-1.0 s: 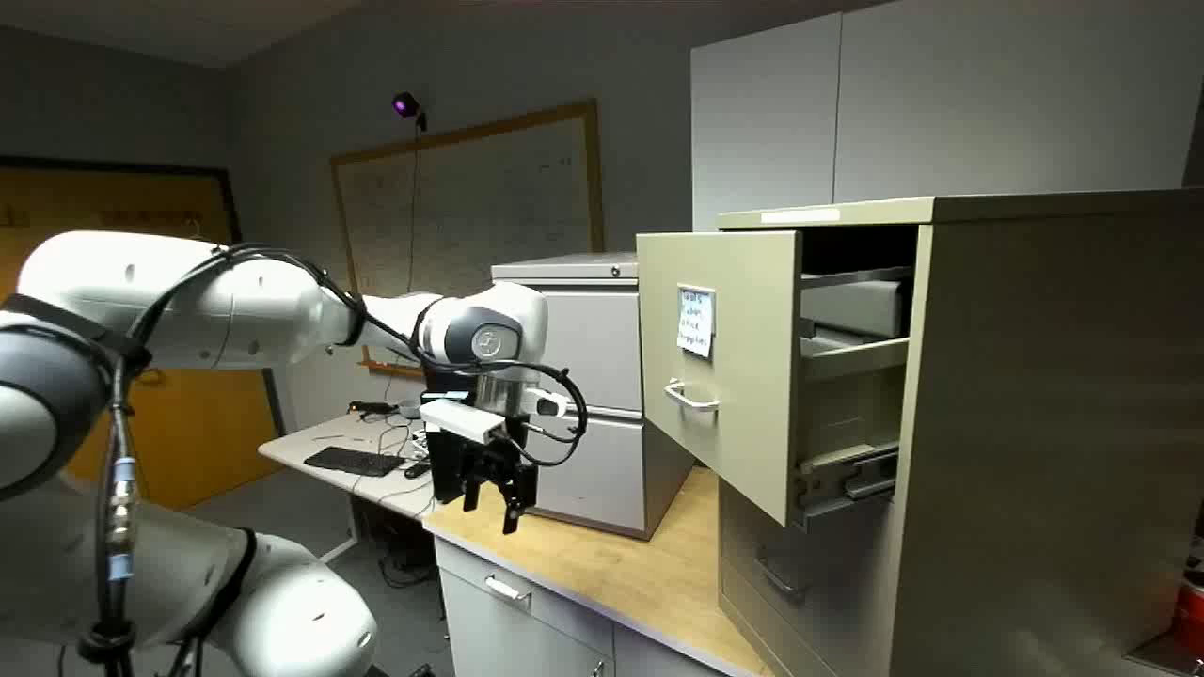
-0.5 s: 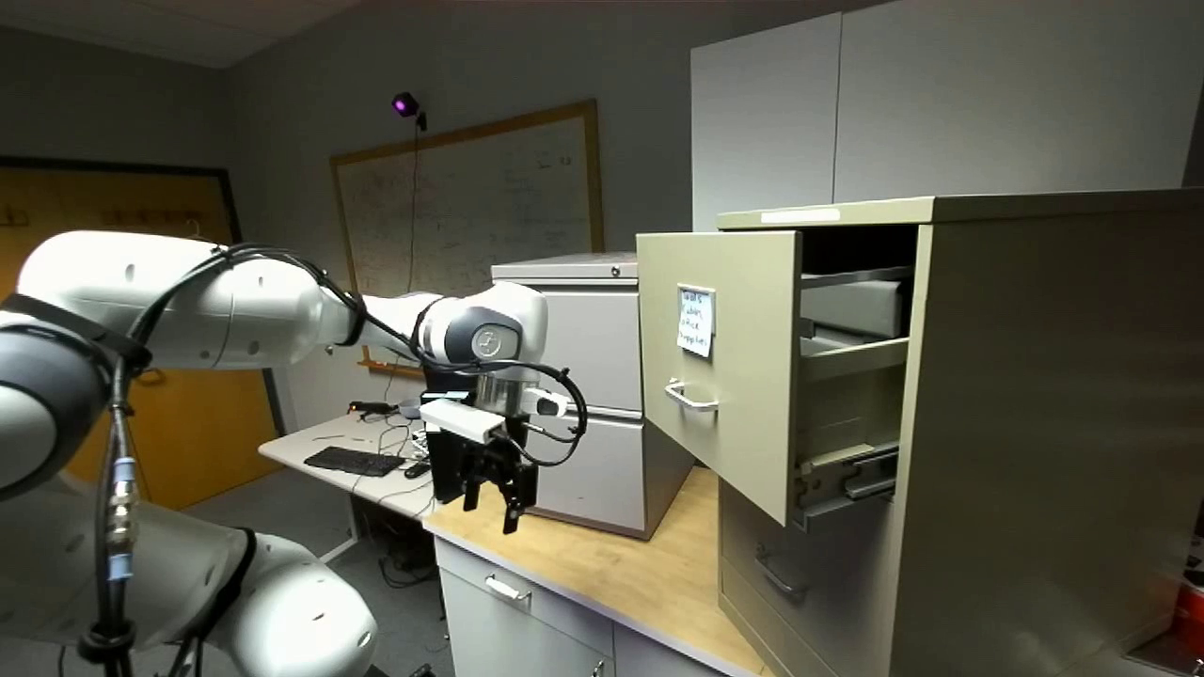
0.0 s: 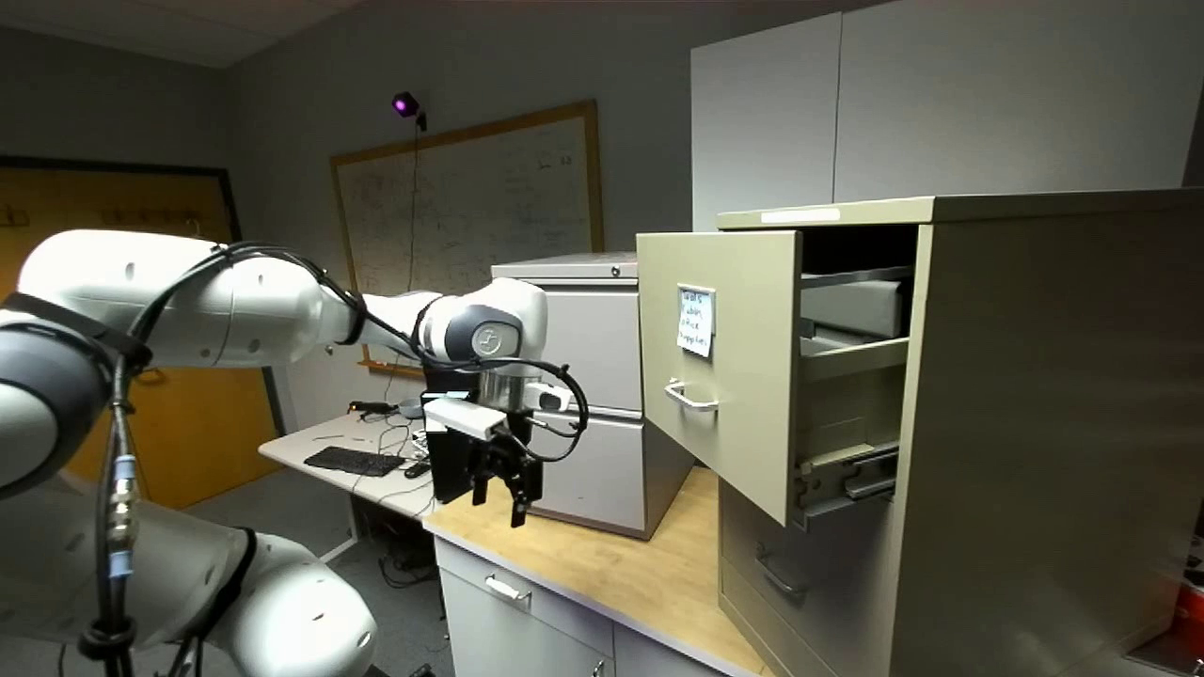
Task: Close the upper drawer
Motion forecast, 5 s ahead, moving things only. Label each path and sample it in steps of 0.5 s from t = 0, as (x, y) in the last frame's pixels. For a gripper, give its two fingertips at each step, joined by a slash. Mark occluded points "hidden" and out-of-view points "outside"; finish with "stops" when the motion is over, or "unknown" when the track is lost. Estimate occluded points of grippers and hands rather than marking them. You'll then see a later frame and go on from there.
beige filing cabinet drawer: (762, 363) (762, 363) (762, 363) (762, 363) (763, 363) (764, 363) (773, 361) (787, 357) (801, 354) (809, 350) (817, 346)
gripper: (514, 527)/(477, 507) (554, 470)/(525, 458) (584, 407)/(576, 405) (622, 365)/(621, 364) (643, 331)/(643, 331) (659, 331)/(659, 331) (666, 329)/(666, 329) (687, 330)/(687, 330) (708, 332)/(708, 332) (722, 333)/(722, 333) (732, 339)/(732, 339)

